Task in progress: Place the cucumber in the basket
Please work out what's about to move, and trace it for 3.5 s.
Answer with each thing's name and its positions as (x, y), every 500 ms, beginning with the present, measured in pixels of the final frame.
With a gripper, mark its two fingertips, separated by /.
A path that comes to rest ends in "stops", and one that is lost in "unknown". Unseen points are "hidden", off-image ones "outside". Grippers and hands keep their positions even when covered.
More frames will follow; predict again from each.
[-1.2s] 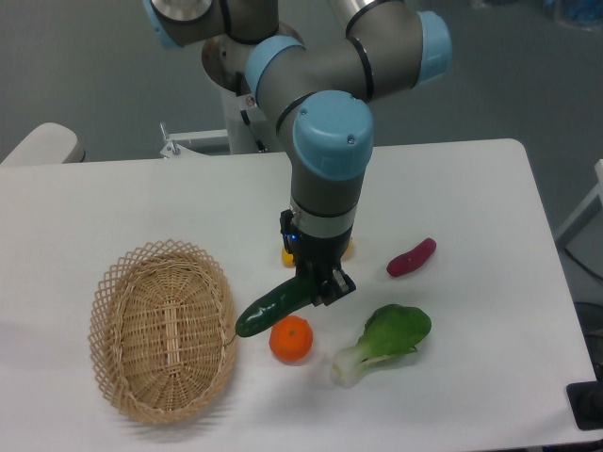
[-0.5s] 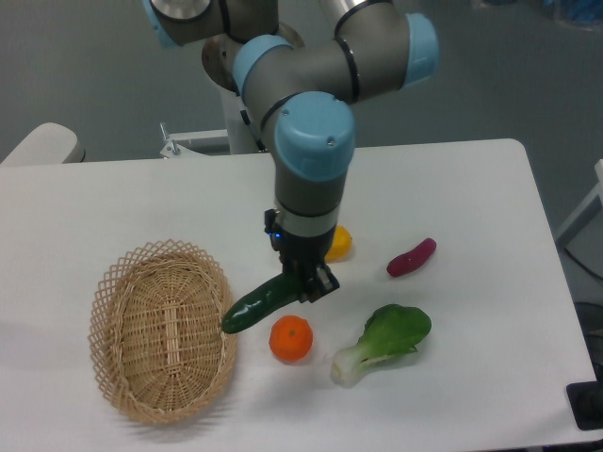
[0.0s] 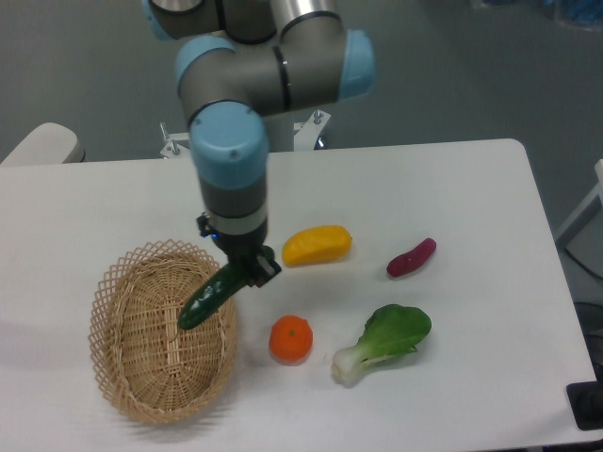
dark green cucumber: (216, 291) (171, 307) (160, 320) (155, 325) stops
gripper: (253, 280)/(245, 271) (193, 288)/(183, 282) (174, 307)/(162, 303) (175, 311)/(162, 306) (182, 328)/(136, 308) (237, 345)/(186, 321) (335, 324)/(290, 288) unknown

